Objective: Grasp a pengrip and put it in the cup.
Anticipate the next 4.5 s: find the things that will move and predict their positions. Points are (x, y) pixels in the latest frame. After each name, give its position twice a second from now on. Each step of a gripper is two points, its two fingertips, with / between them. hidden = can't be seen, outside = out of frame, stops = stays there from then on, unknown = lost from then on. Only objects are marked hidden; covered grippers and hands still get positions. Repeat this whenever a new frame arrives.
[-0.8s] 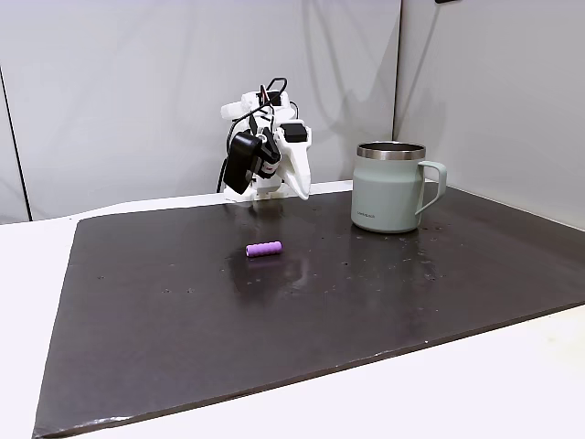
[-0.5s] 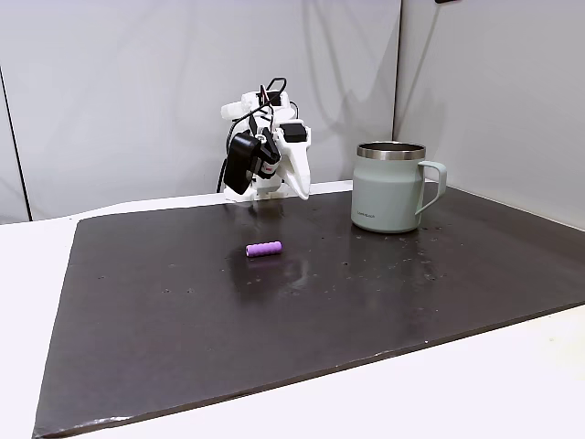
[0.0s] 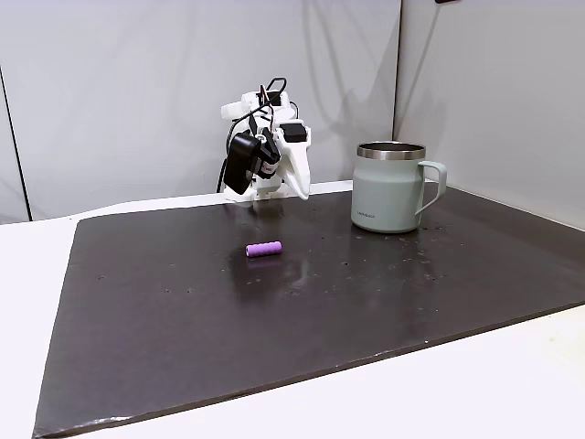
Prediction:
purple pen grip: (263, 249) (263, 249) (263, 249) (263, 249) (263, 249) (261, 244) (289, 200) (338, 139) (380, 112) hidden
white robot gripper: (305, 198)/(302, 197) (274, 172)/(272, 170) (262, 177)/(260, 173) (265, 217)/(260, 207) (268, 249)/(261, 234) (267, 250)/(261, 241) (295, 203)/(289, 200) (346, 140)/(336, 139) (394, 111)/(380, 113) (421, 101)/(389, 116)

